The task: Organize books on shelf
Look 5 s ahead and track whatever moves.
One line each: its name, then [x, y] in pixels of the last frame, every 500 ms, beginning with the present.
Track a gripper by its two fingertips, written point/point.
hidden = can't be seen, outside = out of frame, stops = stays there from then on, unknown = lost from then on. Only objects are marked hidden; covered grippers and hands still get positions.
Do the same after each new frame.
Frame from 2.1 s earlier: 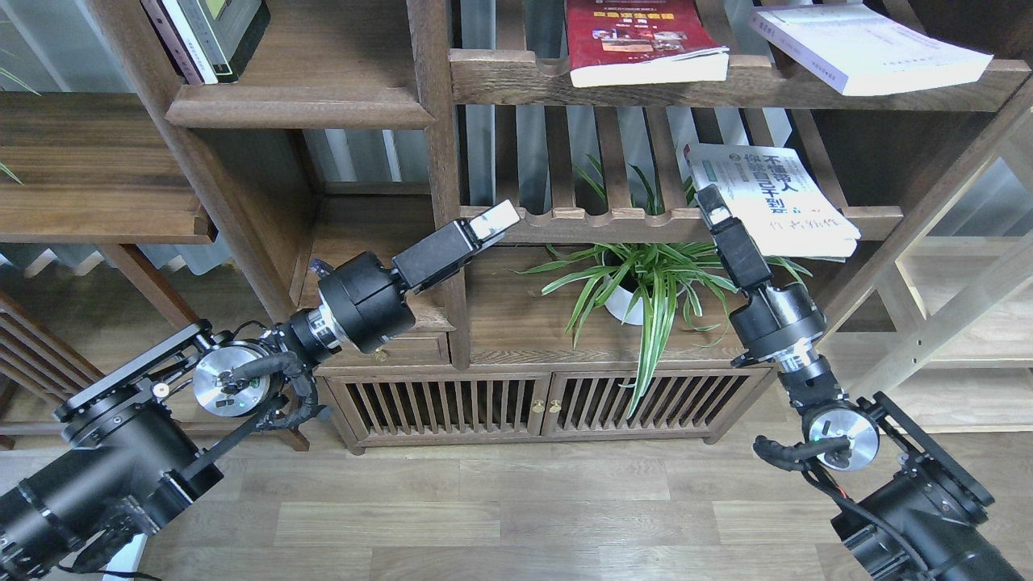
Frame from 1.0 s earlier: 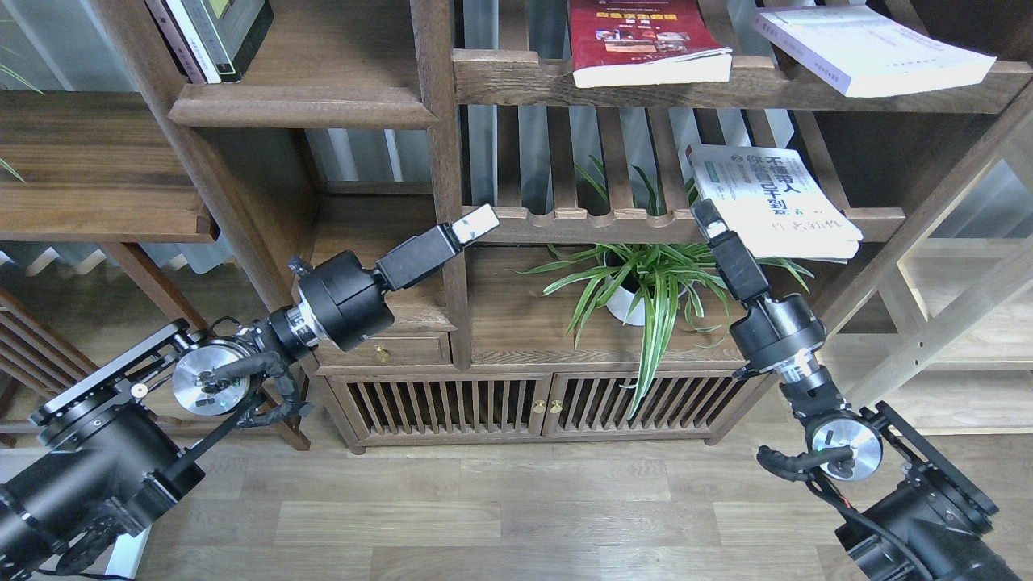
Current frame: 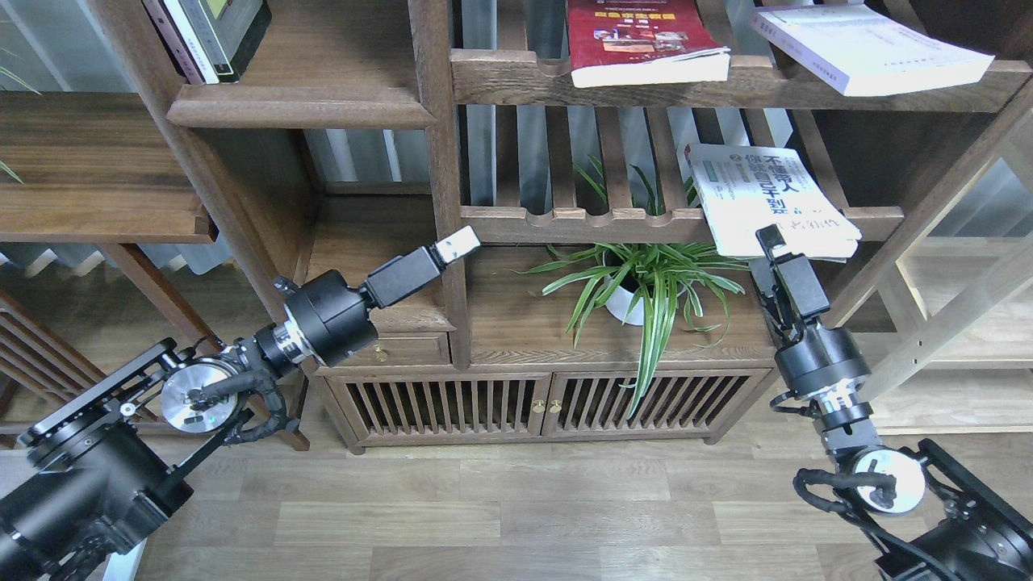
robot's left gripper: [454, 206]/[496, 283] [409, 175]/[462, 247] [376, 174]/[432, 243] [374, 174]/[429, 243] [374, 175]/[429, 245] [373, 182]/[428, 251] [372, 184]/[427, 252] [370, 185]/[425, 253] [366, 196]/[420, 263] stops
robot's right gripper: [798, 237]/[725, 264] [802, 265]/[733, 287] [803, 247]/[736, 266] [822, 242]/[753, 255] [821, 244]/[753, 255] [829, 231]/[762, 242] [819, 224]/[753, 236] [811, 213]/[751, 225] [798, 212]/[765, 218] [784, 208]/[781, 208] [795, 231]/[792, 232]

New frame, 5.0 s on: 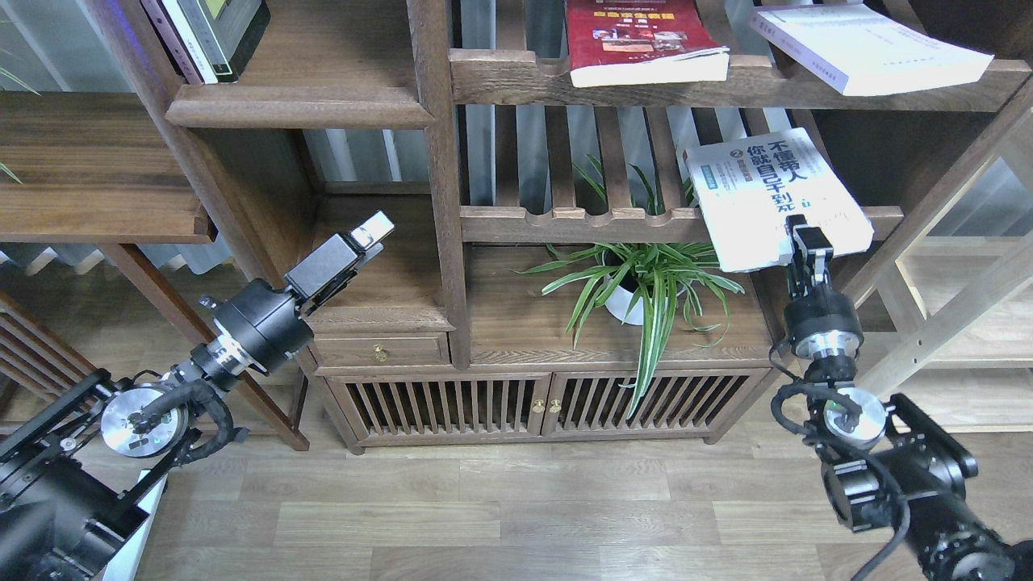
white book with blue Chinese title: [778, 199] [741, 213] [715, 228] [685, 242] [658, 257] [598, 260] [538, 259] [516, 268] [524, 274] stops
robot's left gripper: [368, 202]/[422, 269] [385, 220]/[439, 285] [416, 233]/[472, 295] [429, 245]/[484, 303] [455, 250]/[506, 305] [468, 239]/[516, 296] [470, 248]/[518, 305] [470, 247]/[518, 304] [471, 262]/[520, 317] [475, 260]/[523, 313] [476, 258]/[523, 308]
robot's right gripper: [795, 232]/[792, 233] [759, 248]/[756, 248] [719, 266]/[716, 267] [710, 279]/[708, 280] [688, 290]/[685, 291] [634, 290]/[631, 291] [568, 289]/[565, 290] [535, 305]/[532, 307] [557, 308]/[553, 309] [550, 310]/[547, 311] [544, 316]/[541, 317]

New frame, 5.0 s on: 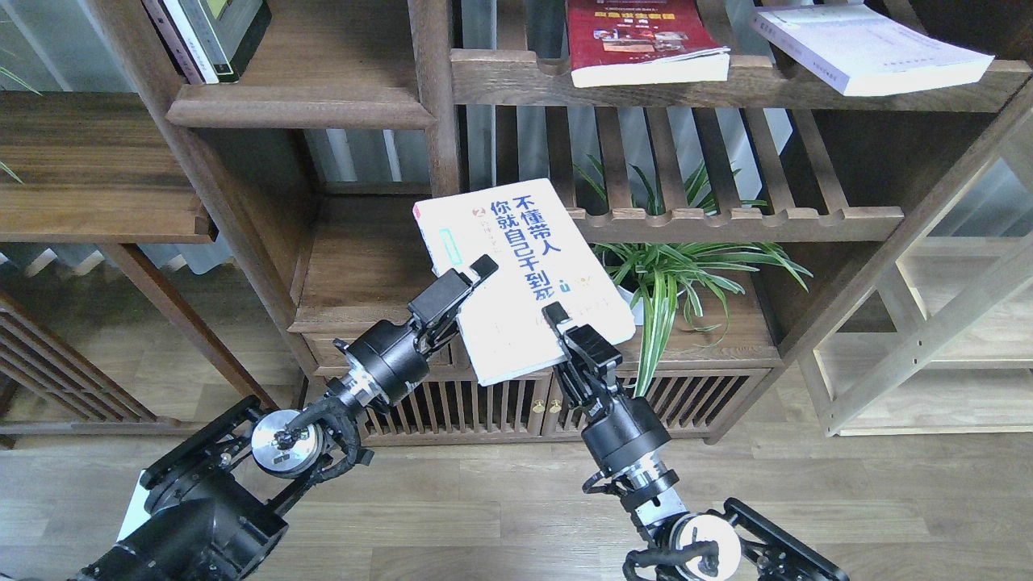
white book with blue Chinese title: [523, 279] [521, 287] [527, 286] [532, 284] [534, 284] [495, 290] [435, 291] [373, 238] [245, 117] [157, 63] [162, 37]
robot's left gripper: [476, 258]/[523, 308] [486, 260]/[521, 298] [512, 282]/[527, 299] [522, 290]/[523, 291] [520, 290]/[520, 290] [469, 293]/[469, 293] [425, 300]/[425, 300] [376, 271]/[376, 271] [229, 128]/[229, 128] [133, 57]/[133, 57] [144, 3]/[144, 3]
robot's right gripper: [544, 316]/[540, 318] [536, 325]/[532, 327] [531, 327]/[527, 329] [539, 327]/[520, 337] [561, 322]/[517, 344] [618, 299]/[571, 318] [653, 300]/[606, 316] [669, 308]/[622, 323] stops

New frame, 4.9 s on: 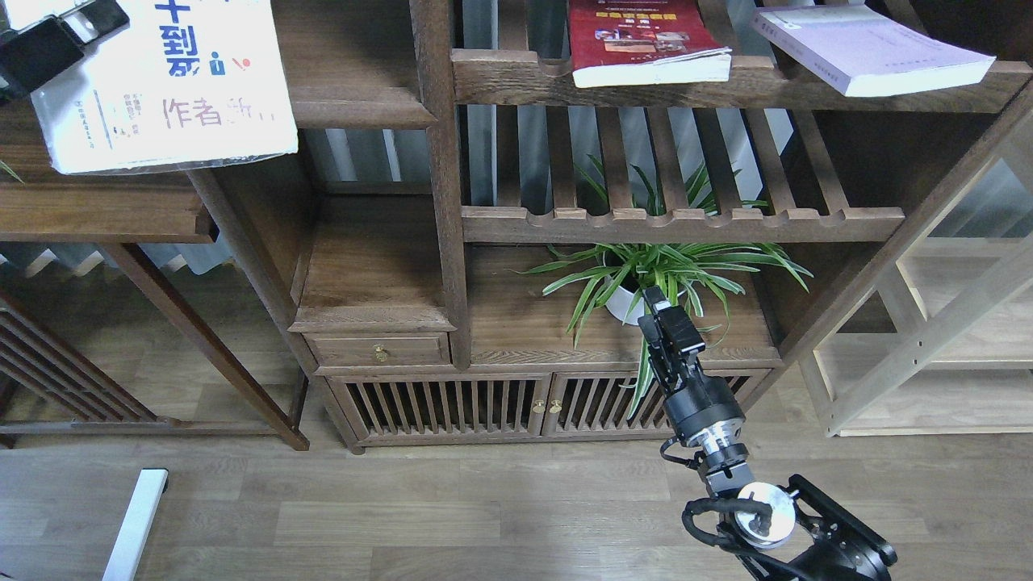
white book with blue Chinese title: [158, 39] [190, 19] [251, 10] [231, 5] [239, 3] [258, 2] [273, 0] [328, 0] [318, 0] [307, 0] [332, 6]
robot's left gripper: [141, 9]/[141, 9] outside outside outside outside outside outside outside outside outside outside
robot's right gripper: [670, 303]/[624, 318] [668, 299]/[621, 315] [665, 298]/[619, 314] [661, 298]/[614, 314] [653, 269]/[605, 286] [654, 269]/[607, 286] [655, 264]/[607, 280] [658, 268]/[609, 283] [644, 265]/[595, 281] [647, 269]/[598, 284] [662, 271]/[613, 287]

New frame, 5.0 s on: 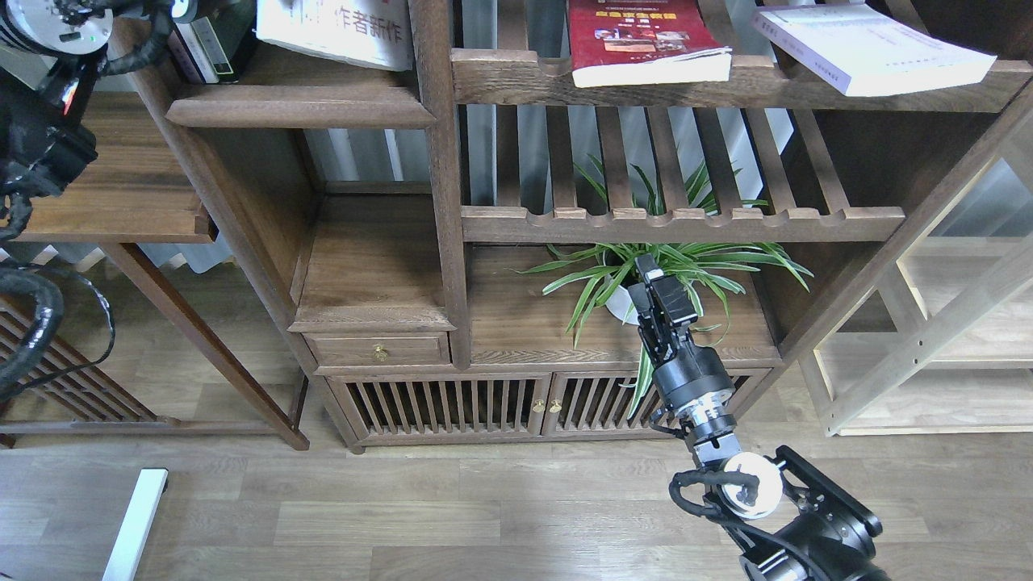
white book with blue Chinese title: [333, 6] [341, 7] [342, 3] hidden [284, 0] [284, 6] [281, 13] stops
robot's right gripper: [662, 271]/[612, 287] [665, 269]/[615, 285] [659, 273]/[611, 290] [660, 283]/[612, 300] [662, 289]/[613, 306] [675, 297]/[628, 314] [676, 307]/[629, 325] [674, 312]/[626, 330] stops

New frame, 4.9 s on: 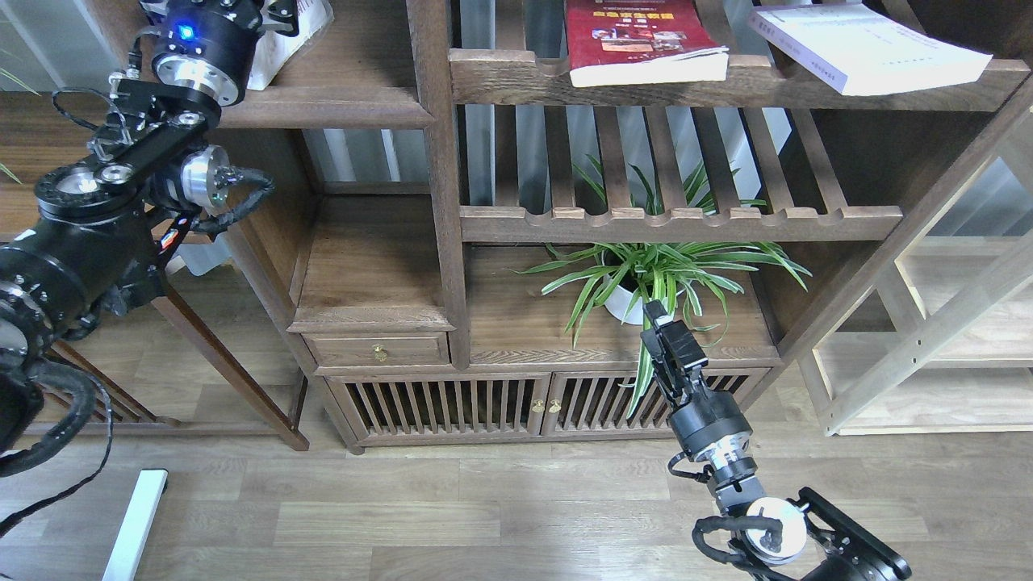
white book with blue Chinese title: [281, 16] [278, 18] [274, 19] [266, 19] [258, 19] stops
robot's left gripper: outside outside outside outside outside outside outside outside outside outside outside/[263, 19]
robot's right gripper: [672, 315]/[625, 333] [663, 316]/[616, 335] [662, 317]/[615, 337] [652, 318]/[606, 339] [651, 317]/[605, 338] [660, 302]/[613, 323] [668, 267]/[620, 288] [697, 265]/[649, 284] [808, 218]/[757, 232] [977, 85]/[911, 84] [991, 74]/[925, 71]

